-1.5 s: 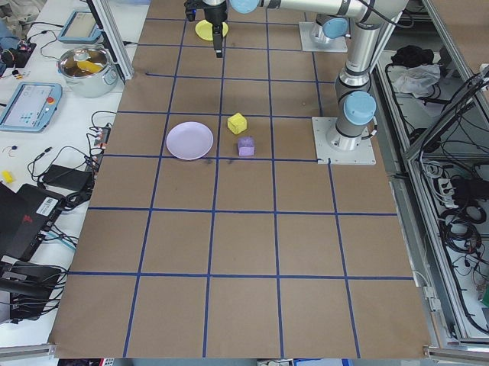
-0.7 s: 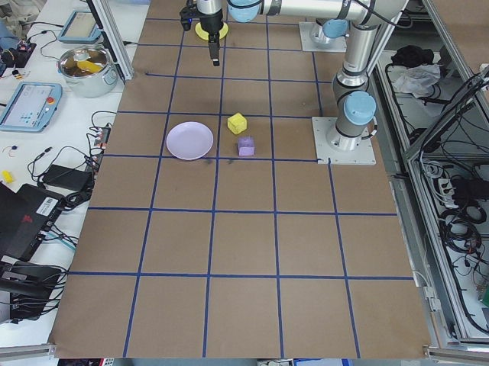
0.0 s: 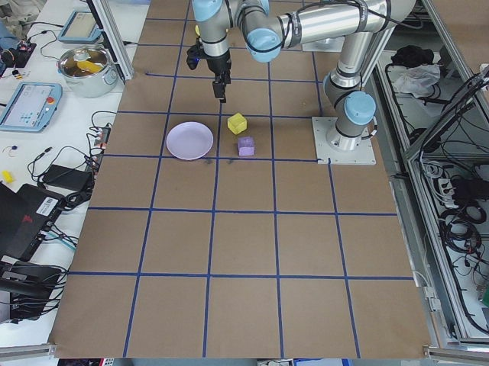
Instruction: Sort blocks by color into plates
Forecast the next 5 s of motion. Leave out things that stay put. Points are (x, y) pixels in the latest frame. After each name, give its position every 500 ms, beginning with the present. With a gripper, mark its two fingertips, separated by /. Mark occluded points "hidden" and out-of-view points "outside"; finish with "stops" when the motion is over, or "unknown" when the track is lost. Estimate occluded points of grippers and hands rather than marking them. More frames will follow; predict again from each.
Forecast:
purple block: (245, 146) (245, 146) (245, 146) (245, 146) (245, 147) (244, 147) (235, 143) (204, 129) (194, 131) (188, 137) (183, 143)
right gripper: (222, 103)/(225, 99) (227, 120)/(230, 115) (233, 137)/(236, 130) (239, 153)/(241, 146) (240, 152)/(242, 145) (241, 151)/(243, 145) (232, 146)/(234, 141) (201, 132)/(203, 126) (190, 133)/(193, 128) (185, 139)/(189, 134) (181, 143)/(186, 138)

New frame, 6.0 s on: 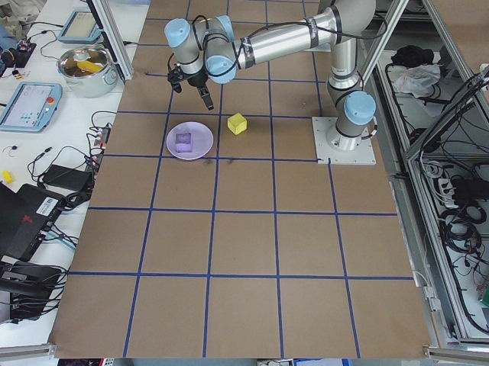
yellow block: (237, 124) (237, 124) (237, 124) (237, 124) (236, 124) (236, 121) (235, 109) (238, 89) (240, 70) (239, 66) (237, 66)
right gripper: (210, 110)/(212, 106) (220, 117)/(223, 112) (229, 123)/(233, 118) (234, 127)/(238, 121) (236, 128)/(239, 122) (237, 125)/(239, 119) (236, 112)/(238, 107) (238, 92)/(240, 88) (239, 72)/(241, 69) (238, 66)/(240, 62) (236, 62)/(239, 59)

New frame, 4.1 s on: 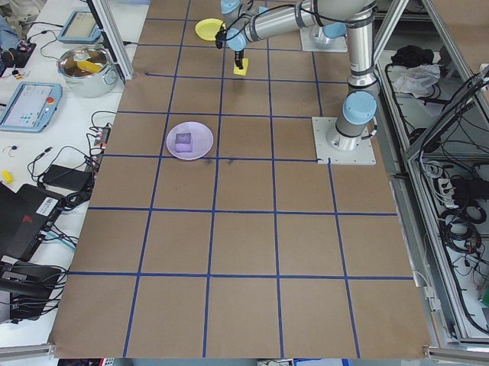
right gripper: (239, 69)/(241, 65) (237, 65)/(240, 61) (235, 62)/(238, 58) (234, 46)/(237, 43) (233, 31)/(235, 28) (232, 16)/(234, 13) outside outside outside outside outside
left gripper: outside outside outside outside outside (213, 30)/(214, 26) (231, 39)/(231, 34) (237, 49)/(235, 44) (239, 61)/(236, 55) (239, 69)/(236, 63) (234, 69)/(233, 64)

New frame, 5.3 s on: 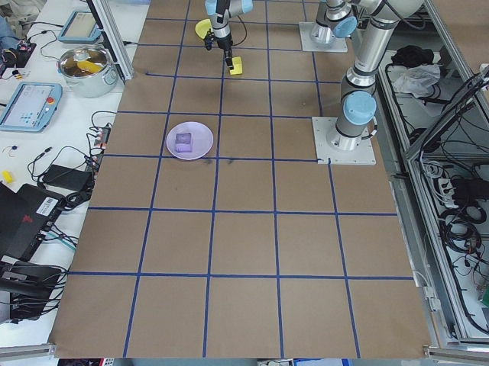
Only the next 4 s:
yellow block: (235, 66) (228, 56) (215, 35) (206, 20) (205, 23) (204, 27) stops
left gripper: (231, 69)/(231, 64) (224, 60)/(224, 55) (213, 37)/(213, 33) (205, 21)/(206, 17) (206, 23)/(206, 19) (207, 24)/(206, 20) outside outside outside

